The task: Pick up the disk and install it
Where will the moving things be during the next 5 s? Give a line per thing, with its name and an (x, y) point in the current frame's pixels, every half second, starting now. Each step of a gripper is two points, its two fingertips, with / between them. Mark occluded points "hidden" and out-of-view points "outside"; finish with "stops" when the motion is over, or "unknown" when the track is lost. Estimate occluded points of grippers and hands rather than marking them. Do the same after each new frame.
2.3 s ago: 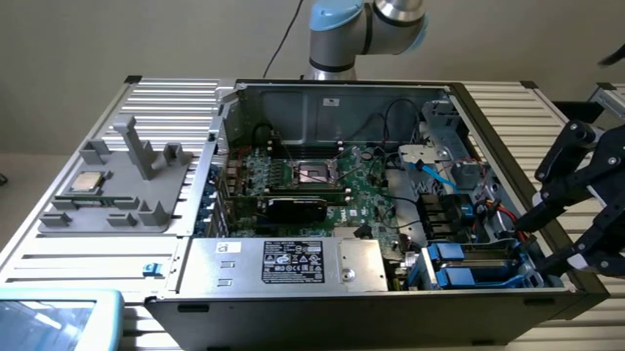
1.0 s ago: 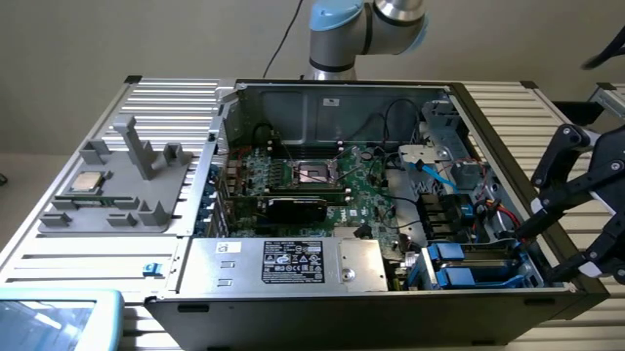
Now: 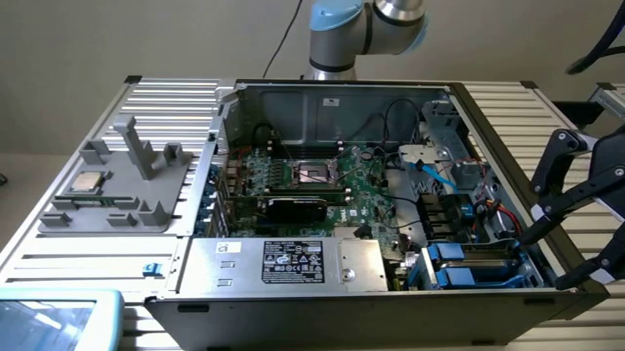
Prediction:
gripper: (565, 284)/(529, 245) (563, 281)/(527, 242) (558, 274)/(523, 236) (556, 271)/(522, 233) (550, 259)/(518, 222) (554, 256)/(521, 220) (558, 258)/(524, 223) (558, 262)/(524, 226) stops

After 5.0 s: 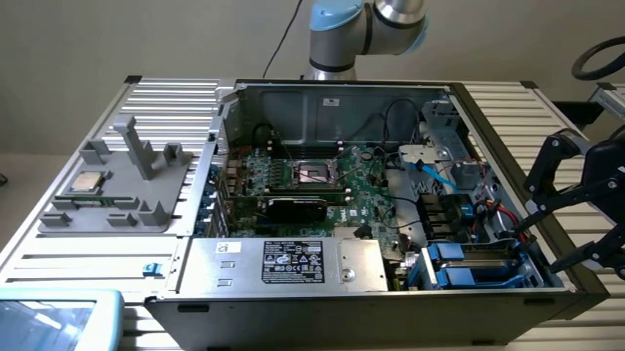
gripper: (557, 265)/(523, 231) (555, 268)/(521, 234) (550, 268)/(518, 234) (548, 267)/(516, 233) (547, 268)/(517, 233) (546, 273)/(516, 239) (543, 271)/(514, 237) (538, 272)/(511, 238) (536, 270)/(510, 238) (533, 266)/(512, 241) (530, 267)/(510, 242)

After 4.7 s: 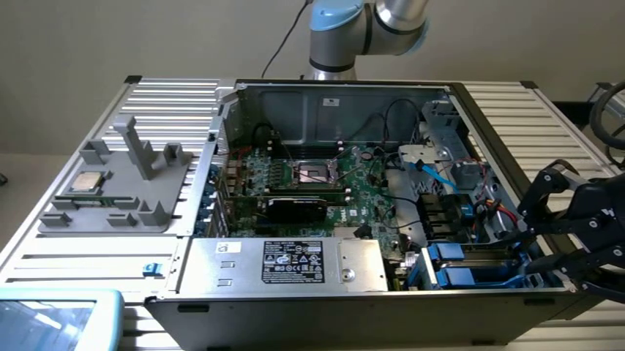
gripper: (532, 266)/(512, 241) (528, 266)/(510, 242) (525, 263)/(512, 246) (525, 262)/(512, 245) (524, 259)/(511, 242) (524, 258)/(511, 241) (525, 259)/(512, 242) (525, 259)/(513, 242) (521, 254)/(516, 247) stops

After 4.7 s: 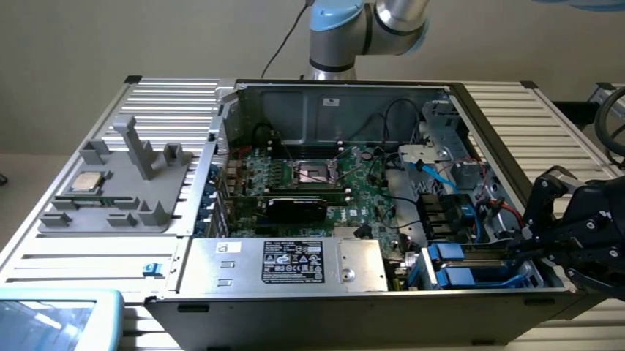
gripper: (521, 253)/(517, 248) (521, 253)/(517, 248) (520, 250)/(516, 245) (517, 252)/(513, 247) (513, 257)/(509, 252) (513, 261)/(509, 256) (513, 261)/(509, 256) (510, 256)/(506, 251) (509, 253)/(505, 248) (514, 262)/(509, 257) (516, 267)/(511, 262)

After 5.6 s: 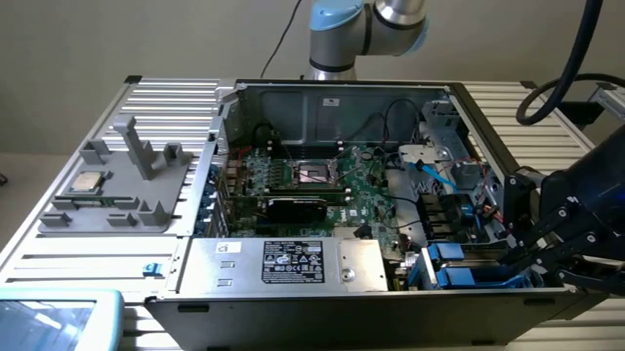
gripper: (512, 268)/(508, 263) (516, 276)/(511, 271) (516, 276)/(511, 271) (513, 272)/(508, 267) (507, 263)/(502, 259) stops

